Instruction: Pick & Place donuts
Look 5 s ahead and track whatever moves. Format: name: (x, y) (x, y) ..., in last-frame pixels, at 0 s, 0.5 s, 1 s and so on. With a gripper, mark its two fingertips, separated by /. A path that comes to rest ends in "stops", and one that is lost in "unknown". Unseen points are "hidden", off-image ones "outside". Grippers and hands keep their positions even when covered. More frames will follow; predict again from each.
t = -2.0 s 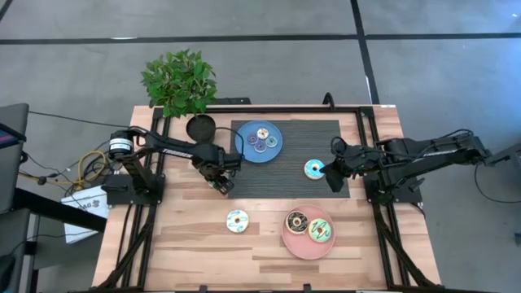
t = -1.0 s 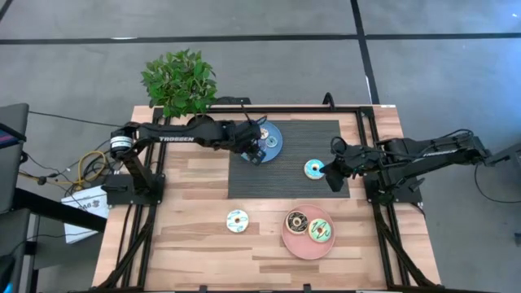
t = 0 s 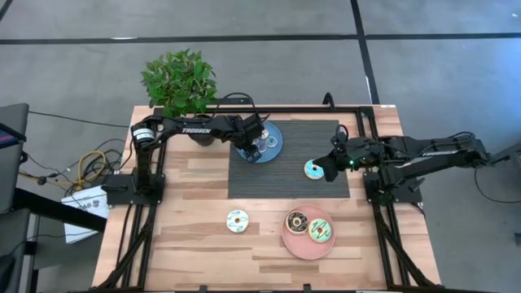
robot's left gripper: (249, 143)/(254, 150) (247, 143)/(254, 153) (252, 141)/(260, 150) (238, 167)/(238, 168) (221, 183)/(221, 183) (211, 181)/(211, 181) stops
robot's right gripper: (313, 162)/(313, 162) (314, 162)/(314, 162) (314, 162)/(314, 162) (313, 162)/(313, 162) (296, 159)/(297, 157) (301, 158)/(312, 152) (320, 166)/(328, 162) (317, 165)/(325, 161) (316, 170)/(324, 166) stops

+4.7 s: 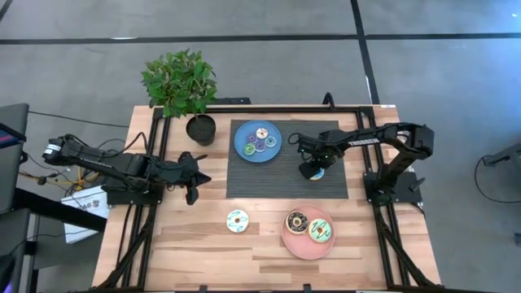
blue frosted donut: (313, 170) (310, 171) hidden hidden hidden hidden hidden hidden (306, 243) stops
robot's right gripper: (315, 171)/(321, 167) (315, 166)/(320, 164) (299, 193)/(304, 193) (295, 238)/(301, 238) (307, 248)/(314, 247) (311, 244)/(317, 244) (311, 244)/(317, 243) (311, 244)/(317, 243) (309, 245)/(315, 244) (308, 244)/(317, 243) (309, 245)/(320, 243)

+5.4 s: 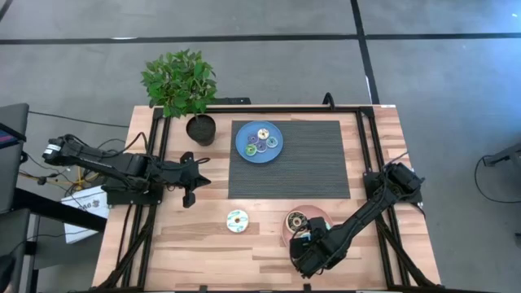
robot's left gripper: (211, 182)/(211, 182) (211, 182)/(211, 182) (211, 182)/(211, 182) (211, 182)/(211, 182) (211, 182)/(211, 182) (213, 187)/(213, 187) (214, 186)/(214, 186) (234, 192)/(234, 192) (248, 199)/(248, 199) (239, 189)/(243, 196) (237, 198)/(242, 209)
robot's right gripper: (309, 245)/(320, 243) (309, 244)/(321, 242) (310, 243)/(321, 241) (308, 241)/(318, 239) (303, 229)/(309, 227) (269, 207)/(269, 207) (285, 197)/(285, 197) (315, 189)/(315, 189) (321, 182)/(321, 182) stops

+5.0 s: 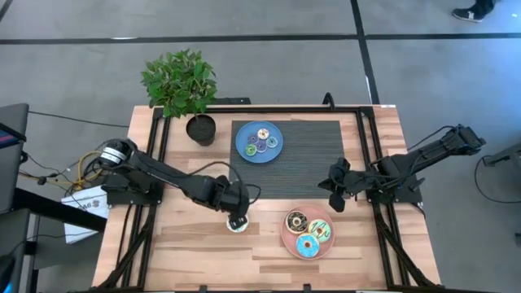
white donut with blue drizzle: (237, 221) (237, 221) (237, 221) (237, 221) (252, 221) (272, 222) (291, 222) (303, 225) stops
robot's left gripper: (237, 198)/(242, 209) (233, 203)/(239, 215) (231, 208)/(235, 219) (233, 210)/(238, 222) (234, 215)/(237, 221) (249, 212)/(251, 217) (288, 210)/(288, 215) (305, 216)/(305, 221) (306, 214)/(306, 220) (304, 212)/(305, 224) (304, 200)/(304, 213)
robot's right gripper: (319, 186)/(319, 186) (320, 186)/(320, 185) (320, 185)/(320, 185) (321, 185)/(321, 185) (321, 185)/(321, 185) (322, 185)/(322, 185) (322, 186)/(322, 186) (324, 188)/(324, 188) (334, 186)/(334, 186) (338, 188)/(338, 188) (342, 189)/(342, 189)

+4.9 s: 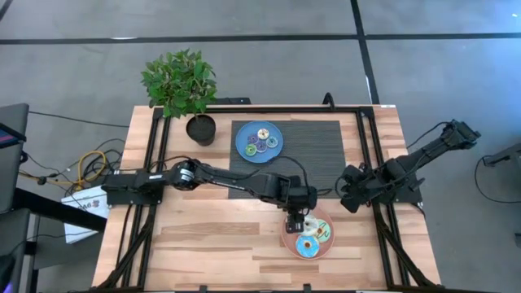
robot's left gripper: (302, 205)/(303, 218) (292, 188)/(292, 192) (264, 186)/(264, 186) (227, 179)/(227, 179) (206, 167)/(206, 167) (204, 174)/(204, 174) stops
robot's right gripper: (343, 189)/(343, 189) (343, 192)/(343, 192) (340, 194)/(340, 194) (339, 192)/(339, 192) (338, 193)/(338, 193) (338, 193)/(338, 193) (333, 183)/(333, 183) (320, 182)/(320, 182) (322, 170)/(322, 170) (328, 177)/(328, 177) (328, 177)/(328, 177)

